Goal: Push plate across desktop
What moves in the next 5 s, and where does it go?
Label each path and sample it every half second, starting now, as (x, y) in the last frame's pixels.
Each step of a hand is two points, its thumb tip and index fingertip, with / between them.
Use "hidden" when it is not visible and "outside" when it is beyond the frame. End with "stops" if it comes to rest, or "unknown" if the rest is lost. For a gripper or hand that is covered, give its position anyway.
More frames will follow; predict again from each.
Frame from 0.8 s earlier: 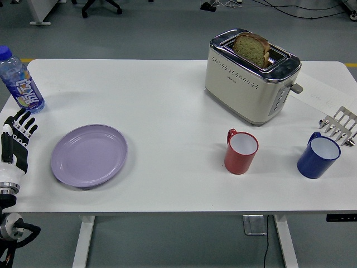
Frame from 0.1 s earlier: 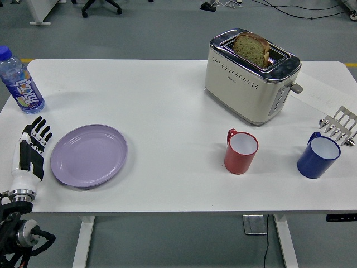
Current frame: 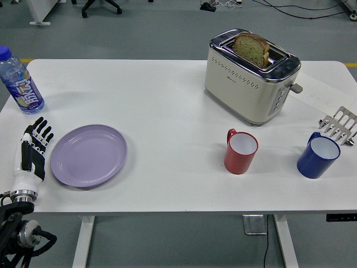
purple plate: (89, 156) (90, 156) (99, 154) (111, 152) (120, 150) (128, 149) (132, 149) (133, 149) (136, 149) (144, 150) (153, 153)
black and white robot hand: (31, 127)/(42, 118) (40, 130)/(50, 121) (47, 128)/(57, 119) (59, 125)/(70, 117) (70, 123)/(80, 114) (79, 121)/(89, 112) (84, 118)/(95, 110) (87, 118)/(97, 110) (91, 120)/(101, 112) (101, 120)/(111, 113) (110, 121)/(122, 114)

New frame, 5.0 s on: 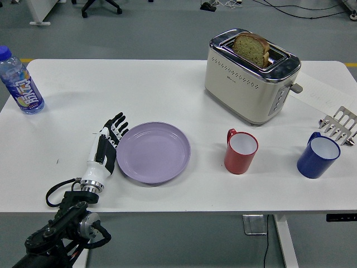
purple plate: (153, 153) (163, 157) (171, 160) (178, 164) stops
black and white robot hand: (110, 121)/(122, 114) (120, 123)/(132, 115) (129, 124)/(141, 117) (137, 126)/(150, 118) (124, 122)/(138, 113) (97, 108)/(110, 100) (65, 99)/(79, 93) (44, 105)/(59, 100) (36, 115)/(52, 111) (33, 120)/(49, 116) (30, 124)/(47, 120)

